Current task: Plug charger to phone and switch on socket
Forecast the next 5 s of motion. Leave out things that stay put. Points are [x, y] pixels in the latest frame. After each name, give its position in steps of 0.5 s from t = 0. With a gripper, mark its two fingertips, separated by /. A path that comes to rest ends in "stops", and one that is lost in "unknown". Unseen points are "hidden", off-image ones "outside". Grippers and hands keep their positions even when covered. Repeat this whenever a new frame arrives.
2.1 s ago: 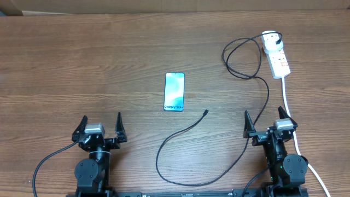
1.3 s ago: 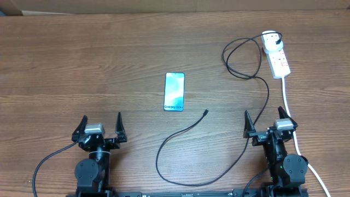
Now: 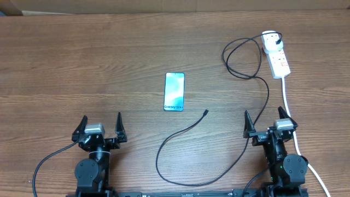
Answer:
robot's left gripper: [88, 117]/[118, 114] [88, 117]/[118, 114] [88, 117]/[118, 114] [119, 117]/[137, 119] [115, 110]/[137, 124] [88, 123]/[120, 127] [92, 114]/[124, 111] [95, 127]/[127, 125] [74, 142]/[109, 134] [73, 144]/[108, 135] [73, 146]/[108, 137]

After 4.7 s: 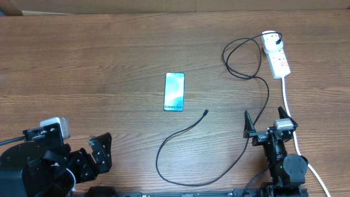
robot's left gripper: [73, 146]/[108, 137] [73, 146]/[108, 137] [73, 146]/[108, 137] [73, 146]/[108, 137] [99, 129]/[131, 125] [120, 118]/[153, 116] [132, 116]/[167, 113] [138, 111]/[172, 106] [148, 110]/[181, 106] [152, 102]/[183, 98] [154, 93]/[183, 88]

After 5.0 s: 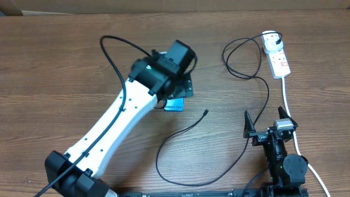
robot's left gripper: [154, 93]/[183, 88] [142, 90]/[171, 82] [142, 91]/[171, 83] [144, 99]/[171, 91] [146, 98]/[172, 90] [146, 98]/[173, 91] [147, 97]/[174, 89] [153, 99]/[178, 92] [153, 99]/[178, 92] [159, 89]/[184, 84] [159, 92]/[183, 89]

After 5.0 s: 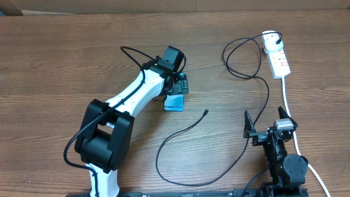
robot's left gripper: [159, 92]/[183, 89] [163, 94]/[187, 92] [159, 95]/[182, 92] [161, 98]/[183, 93] [161, 100]/[182, 95] [165, 102]/[187, 99] stops

